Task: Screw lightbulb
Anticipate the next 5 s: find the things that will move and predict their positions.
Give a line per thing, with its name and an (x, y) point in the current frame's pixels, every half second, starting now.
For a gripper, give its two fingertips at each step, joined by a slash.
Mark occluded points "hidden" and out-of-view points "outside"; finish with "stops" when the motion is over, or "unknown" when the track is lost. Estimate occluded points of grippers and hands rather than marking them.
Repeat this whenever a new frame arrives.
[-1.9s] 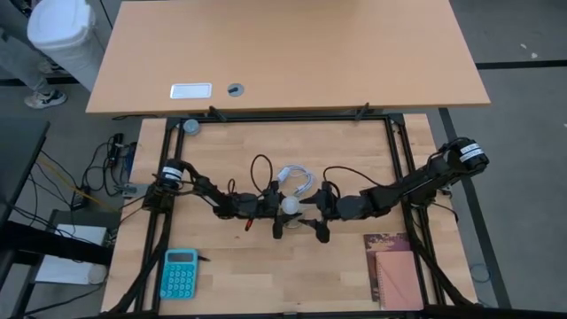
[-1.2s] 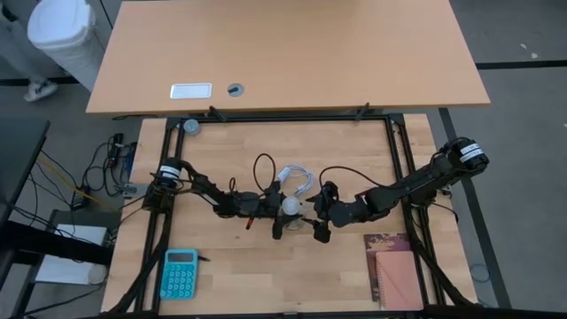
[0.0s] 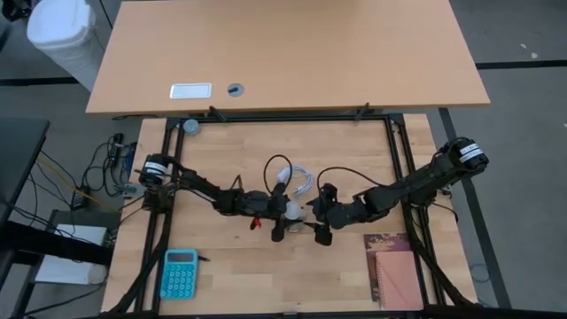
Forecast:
robot's left gripper: (303, 210)/(303, 221) (304, 213)/(303, 227) (304, 211)/(302, 226) (303, 212)/(302, 226) (303, 212)/(302, 226) (303, 212)/(302, 227) (303, 213)/(302, 227) (297, 211)/(295, 226) (295, 210)/(294, 225) stops
robot's right gripper: (304, 223)/(307, 205) (305, 229)/(308, 212) (294, 229)/(299, 213) (289, 229)/(293, 214) stops

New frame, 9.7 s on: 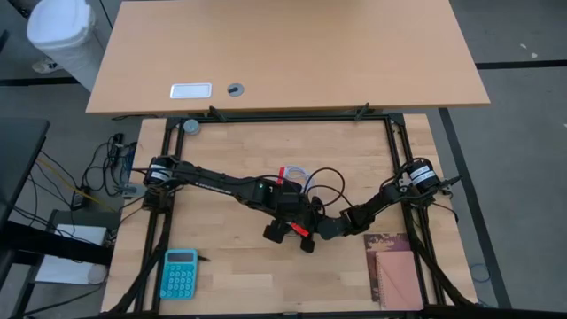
round lamp socket base: (293, 225) (292, 230) (291, 235) (290, 238) (291, 237) stops
white coiled power cord: (295, 180) (292, 181) (288, 182) stops
robot's left gripper: (295, 207)/(290, 222) (296, 213)/(288, 227) (296, 222)/(286, 233) (296, 228)/(285, 238) (297, 225)/(286, 237) (299, 225)/(288, 237) stops
robot's right gripper: (289, 227)/(292, 217) (289, 232)/(291, 221) (289, 240)/(288, 229) (291, 242)/(288, 231) (292, 240)/(289, 224) (298, 244)/(293, 225) (298, 248)/(292, 231) (306, 247)/(298, 231) (304, 246)/(296, 229) (301, 246)/(293, 229) (297, 244)/(291, 227)

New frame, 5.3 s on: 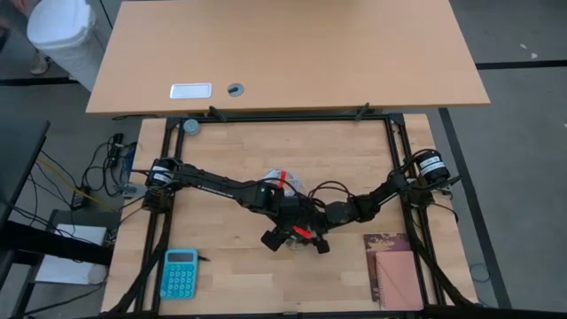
robot's right gripper: (295, 241)/(290, 223) (295, 241)/(292, 226) (295, 239)/(293, 228) (294, 238)/(293, 227) (294, 236)/(294, 225) (291, 235)/(291, 224) stops

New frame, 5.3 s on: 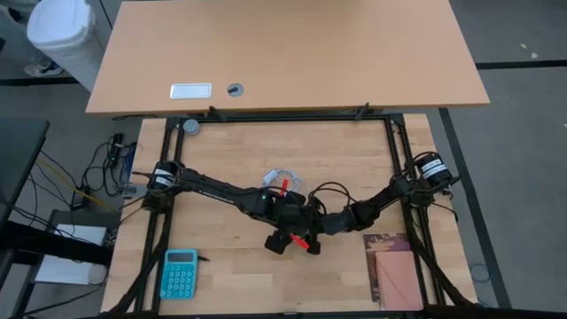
white light bulb: hidden hidden hidden (283, 272) (281, 297) (283, 292) (290, 287) (295, 284) (292, 286) (286, 285) (284, 277)
round lamp socket base: hidden hidden hidden (296, 223) (296, 212) (299, 202) (305, 197) stops
white coiled power cord: (283, 183) (282, 182) (282, 182) (283, 180) (285, 177) (286, 174) (285, 170) stops
robot's left gripper: (299, 219)/(292, 234) (296, 219)/(291, 235) (290, 216)/(285, 233) (283, 206)/(280, 222) (277, 217)/(275, 233) (267, 229)/(266, 243) (270, 230)/(269, 245) (273, 252)/(270, 267) (276, 276)/(272, 290) (277, 273)/(275, 288) (276, 264)/(276, 278)
robot's right gripper: (291, 233)/(292, 218) (292, 234)/(293, 217) (291, 233)/(292, 217) (292, 218)/(298, 205) (294, 217)/(300, 204) (291, 205)/(297, 192) (310, 202)/(317, 189) (316, 259)/(317, 243) (307, 292)/(307, 275) (294, 290)/(296, 274) (290, 276)/(293, 261)

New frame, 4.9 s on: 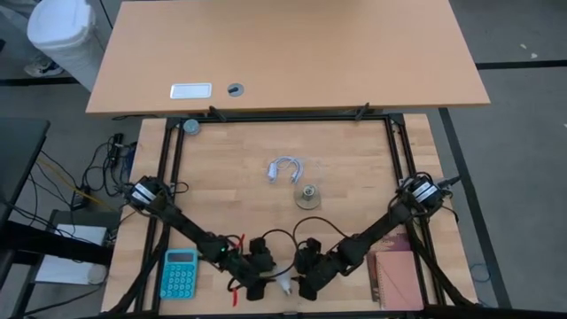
white light bulb: (283, 279) (287, 268) (290, 259) (289, 258) stops
robot's left gripper: (276, 266)/(276, 280) (277, 258)/(277, 272) (281, 250)/(283, 263) (282, 262)/(283, 275) (278, 256)/(278, 270) (279, 262)/(280, 276) (281, 263)/(281, 277) (280, 257)/(280, 271) (278, 251)/(275, 265) (279, 253)/(279, 267) (283, 255)/(284, 267)
robot's right gripper: (292, 278)/(294, 263) (289, 265)/(293, 250) (303, 264)/(307, 250) (299, 261)/(304, 248) (300, 261)/(305, 248) (296, 267)/(299, 254) (295, 274)/(297, 259) (296, 273)/(297, 258) (296, 271)/(299, 258) (295, 270)/(298, 257) (292, 265)/(296, 254)

